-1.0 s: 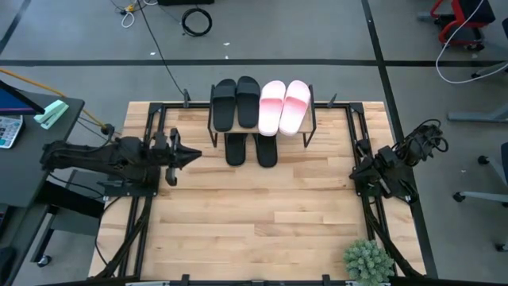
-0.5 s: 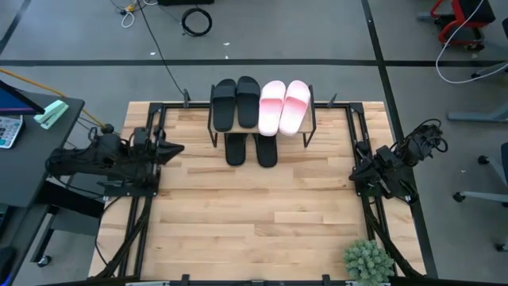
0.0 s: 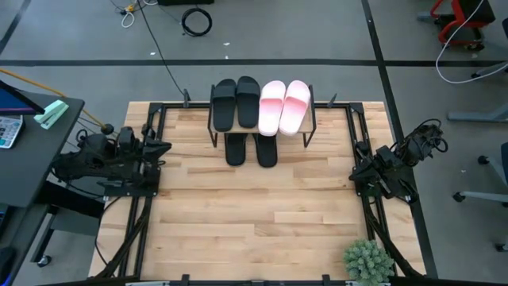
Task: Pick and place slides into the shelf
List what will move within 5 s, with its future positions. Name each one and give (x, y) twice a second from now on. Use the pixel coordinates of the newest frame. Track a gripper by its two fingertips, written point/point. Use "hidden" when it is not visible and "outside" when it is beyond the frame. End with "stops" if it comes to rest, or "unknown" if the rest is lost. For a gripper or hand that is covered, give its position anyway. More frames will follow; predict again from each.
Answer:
robot's left gripper: (172, 144)/(172, 146) (176, 146)/(176, 147) (189, 156)/(189, 157) (194, 160)/(194, 162) stops
robot's right gripper: (349, 179)/(349, 179) (349, 179)/(349, 179) (348, 178)/(348, 177) (348, 176)/(348, 176) (341, 183)/(341, 183) (339, 185)/(339, 184) (334, 190)/(333, 189) (330, 193)/(329, 192) stops

